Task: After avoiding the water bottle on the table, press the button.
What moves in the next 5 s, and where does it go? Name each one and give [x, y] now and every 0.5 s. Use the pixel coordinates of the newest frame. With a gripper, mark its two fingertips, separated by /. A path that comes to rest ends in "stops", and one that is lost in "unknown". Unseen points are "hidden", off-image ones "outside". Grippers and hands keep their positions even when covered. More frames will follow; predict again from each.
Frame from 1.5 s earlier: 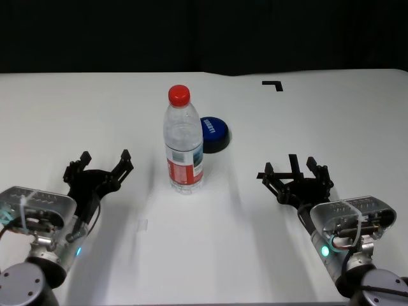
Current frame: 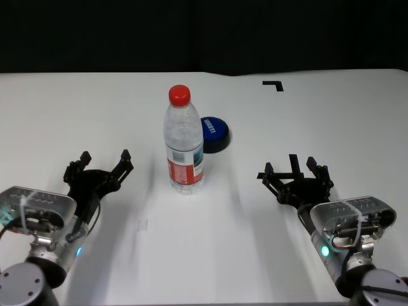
robot's left gripper: [73, 145]/[114, 150] [73, 145]/[114, 150] [72, 144]/[114, 149] [68, 139]/[110, 145] [69, 131]/[112, 141] [82, 135]/[124, 149] [94, 142]/[135, 159] [106, 143]/[144, 163] [116, 140]/[154, 161] [126, 136]/[163, 158] [133, 132]/[169, 154]

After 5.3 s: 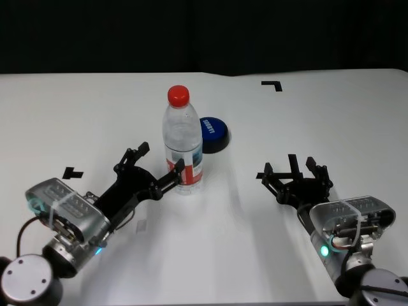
robot's left gripper: [136, 131]/[172, 153] [134, 132]/[170, 154] [120, 134]/[158, 155] [94, 134]/[135, 153] [66, 136]/[110, 151] [42, 143]/[89, 157] [33, 153]/[82, 165] [38, 155]/[86, 167] [48, 146]/[95, 160] [63, 134]/[107, 149] [77, 122]/[119, 139]

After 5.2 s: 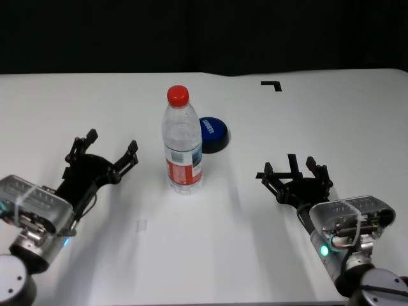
robot's left gripper: [80, 119]/[121, 136] [83, 112]/[123, 130] [82, 106]/[122, 124] [84, 98]/[123, 116] [87, 92]/[125, 110] [94, 85]/[131, 104] [101, 81]/[137, 100] [110, 78]/[144, 98] [120, 77]/[153, 97] [128, 77]/[161, 97] [136, 77]/[168, 98]

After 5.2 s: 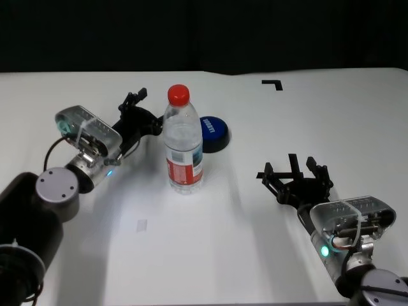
robot's left gripper: [138, 77]/[169, 98] [137, 76]/[169, 96] [127, 72]/[159, 91] [113, 72]/[147, 90] [100, 75]/[136, 93] [86, 80]/[124, 97] [70, 89]/[110, 104] [53, 100]/[96, 114] [42, 113]/[87, 125] [35, 126]/[82, 137] [30, 140]/[78, 149]

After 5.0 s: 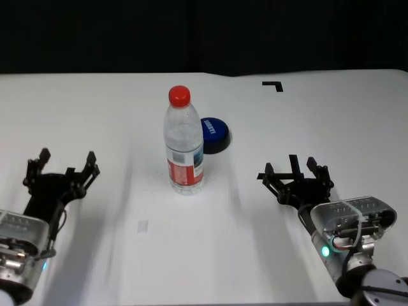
robot's left gripper: [30, 140]/[78, 149] [27, 151]/[75, 159] [31, 155]/[79, 163] stops
robot's right gripper: [268, 160]/[307, 155] [268, 160]/[307, 155] [268, 160]/[307, 155] [268, 160]/[307, 155] [268, 159]/[307, 155] [271, 153]/[311, 149] [274, 142]/[314, 137] [272, 131]/[312, 125] [266, 124]/[304, 117] [254, 121]/[291, 112] [246, 120]/[283, 111]

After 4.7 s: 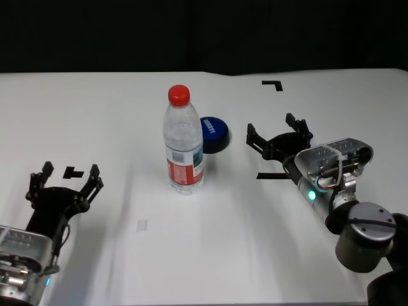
robot's right gripper: [250, 121]/[287, 112] [244, 119]/[280, 110] [239, 115]/[275, 106] [235, 110]/[270, 100] [230, 110]/[264, 100] [222, 111]/[255, 100] [215, 108]/[248, 97] [212, 111]/[244, 99] [211, 117]/[242, 105] [211, 119]/[243, 107] [214, 110]/[247, 98]

